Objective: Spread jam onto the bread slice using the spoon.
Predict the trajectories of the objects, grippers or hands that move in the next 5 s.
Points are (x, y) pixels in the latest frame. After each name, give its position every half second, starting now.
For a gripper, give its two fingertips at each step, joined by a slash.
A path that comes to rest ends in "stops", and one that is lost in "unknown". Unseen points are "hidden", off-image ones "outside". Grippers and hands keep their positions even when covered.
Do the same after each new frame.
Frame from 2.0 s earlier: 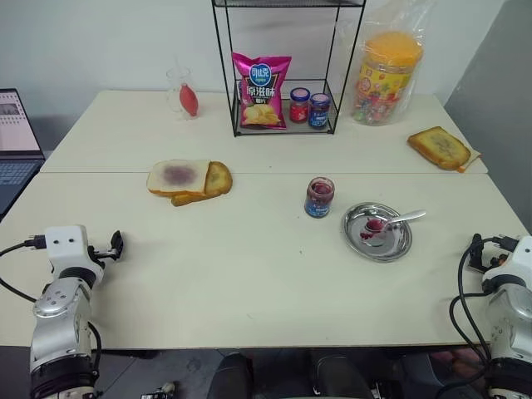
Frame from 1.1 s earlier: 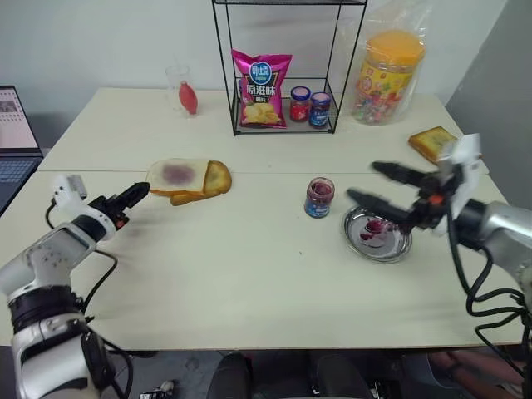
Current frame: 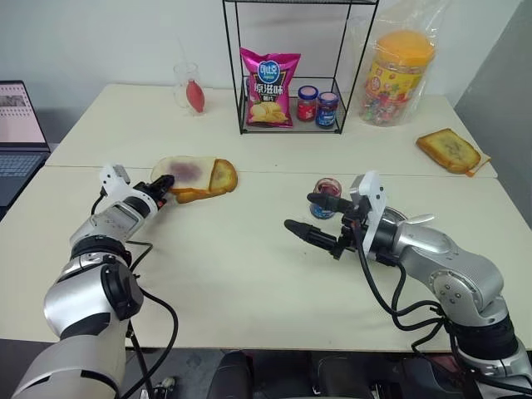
white bread slice with purple stain: (184, 175) (179, 166) (222, 195) (248, 231) (252, 236) (256, 241) (252, 242) stops
metal spoon: (402, 222) (402, 222) (397, 221) (398, 222) (400, 223) (402, 224) (397, 222) (394, 221) (393, 220) (393, 218) (391, 204)
left gripper: (173, 177)/(170, 182) (163, 165)/(163, 170) (209, 182)/(205, 185) (232, 217)/(226, 212) (231, 225)/(224, 209) (231, 234)/(222, 205) (274, 241)/(268, 204) (301, 242)/(295, 201) (300, 242)/(293, 202) (300, 239)/(291, 198) (293, 230)/(283, 192)
right gripper: (284, 223)/(307, 196) (290, 218)/(313, 192) (308, 242)/(325, 216) (316, 247)/(333, 222) (324, 243)/(344, 223) (332, 240)/(354, 224) (385, 224)/(396, 223) (411, 212)/(415, 221) (406, 206)/(406, 218) (403, 203)/(402, 215) (403, 187)/(404, 198)

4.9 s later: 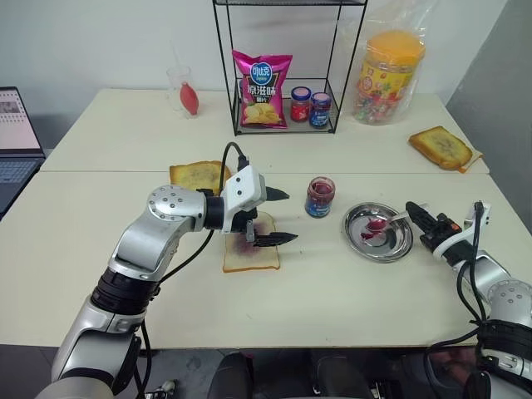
metal spoon: (396, 218) (372, 150) (344, 166) (328, 181) (323, 188) (323, 186) (327, 180) (331, 176) (333, 173) (334, 169) (334, 166)
left gripper: (298, 236)/(290, 196) (274, 207)/(256, 175) (276, 205)/(256, 174) (277, 204)/(256, 174) (277, 200)/(257, 170) (278, 196)/(258, 166) (278, 195)/(259, 165) (280, 196)/(260, 165) stops
right gripper: (407, 203)/(408, 213) (384, 126)/(386, 137) (345, 147)/(349, 156) (322, 169)/(326, 174) (316, 176)/(320, 180) (317, 174)/(322, 180) (325, 165)/(328, 172) (331, 161)/(333, 169) (332, 157)/(335, 166) (336, 151)/(338, 161) (340, 146)/(342, 157)

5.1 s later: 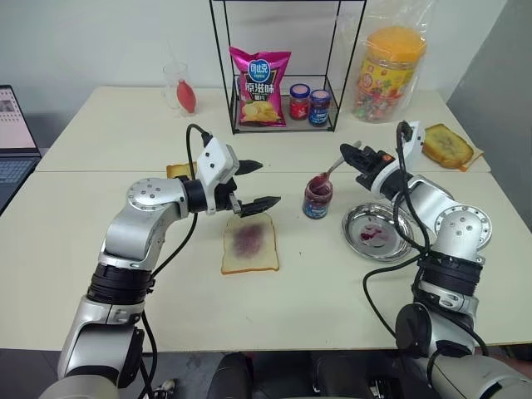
metal spoon: (334, 166) (324, 160) (256, 216) (245, 223) (249, 216) (260, 203) (255, 227) (257, 207) (254, 209) (254, 202) (249, 205)
left gripper: (281, 198)/(263, 165) (272, 195)/(254, 160) (213, 260)/(192, 228) (222, 278)/(198, 247) (224, 270)/(200, 240) (222, 264)/(198, 234) (222, 268)/(199, 238) stops
right gripper: (341, 145)/(343, 156) (334, 137)/(337, 149) (251, 194)/(256, 202) (236, 204)/(242, 207) (240, 198)/(246, 197) (254, 183)/(259, 186) (247, 208)/(252, 210) (249, 188)/(254, 192) (248, 188)/(253, 193) (250, 180)/(254, 185) (243, 180)/(247, 186)

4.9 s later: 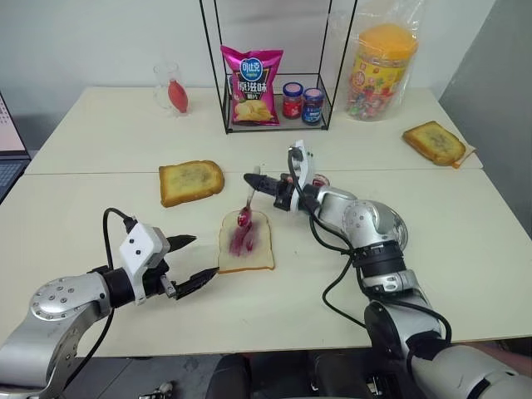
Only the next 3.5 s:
metal spoon: (249, 199) (249, 226) (248, 188) (345, 157) (392, 196) (400, 221) (397, 225) (397, 227)
left gripper: (219, 268)/(197, 238) (219, 269)/(196, 239) (199, 243)/(179, 208) (270, 228)/(263, 188) (318, 237)/(304, 198) (331, 240)/(314, 203) (327, 237)/(312, 200) (327, 235)/(312, 199)
right gripper: (244, 175)/(248, 181) (240, 200)/(244, 205) (241, 161)/(245, 167) (351, 125)/(353, 135) (402, 170)/(403, 181) (409, 198)/(410, 211) (398, 198)/(403, 218) (393, 201)/(402, 225)

